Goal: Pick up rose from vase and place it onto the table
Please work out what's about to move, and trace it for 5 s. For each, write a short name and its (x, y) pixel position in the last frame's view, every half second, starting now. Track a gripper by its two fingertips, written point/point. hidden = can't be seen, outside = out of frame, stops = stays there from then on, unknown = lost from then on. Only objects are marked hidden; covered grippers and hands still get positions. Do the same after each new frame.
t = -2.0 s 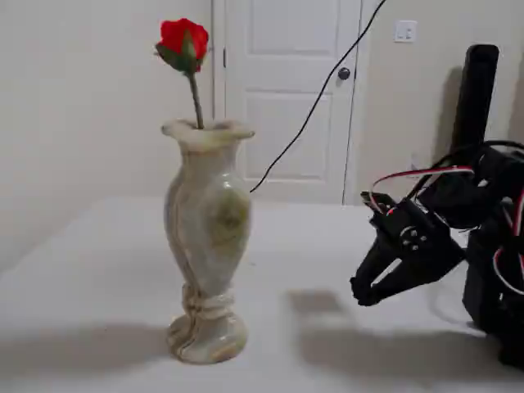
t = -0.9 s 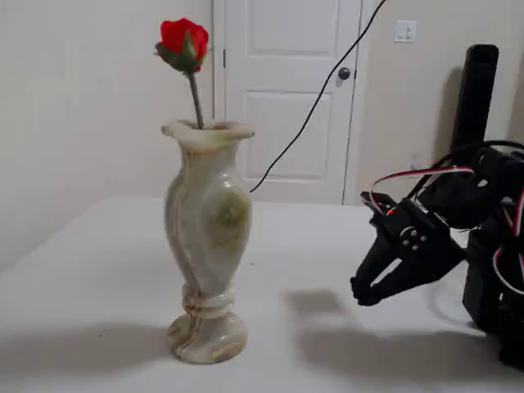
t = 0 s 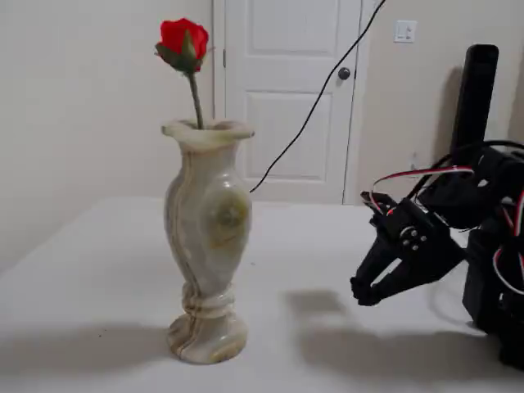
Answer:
red rose with green stem: (195, 117) (195, 117) (195, 117) (195, 117) (201, 110) (210, 98) (227, 66) (274, 27) (317, 47) (327, 127) (327, 196)
gripper: (357, 299)/(357, 299) (358, 305)/(358, 305) (351, 258)/(348, 257) (263, 76)/(252, 63) (202, 88)/(182, 76) (183, 91)/(180, 89) outside outside outside (306, 94)/(306, 94) (306, 177)/(306, 177)

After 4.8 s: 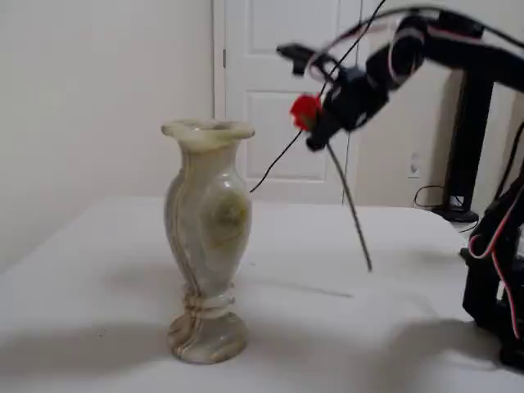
red rose with green stem: (334, 179) (316, 220) (305, 241) (295, 259) (289, 268) (283, 281) stops
gripper: (310, 149)/(310, 149) (291, 195)/(291, 195) (257, 225)/(257, 225) (246, 256)/(246, 257) (236, 257)/(223, 270) (218, 214)/(200, 231) (223, 98)/(206, 108) outside (358, 165)/(358, 165) (373, 292)/(373, 292) (373, 293)/(373, 293)

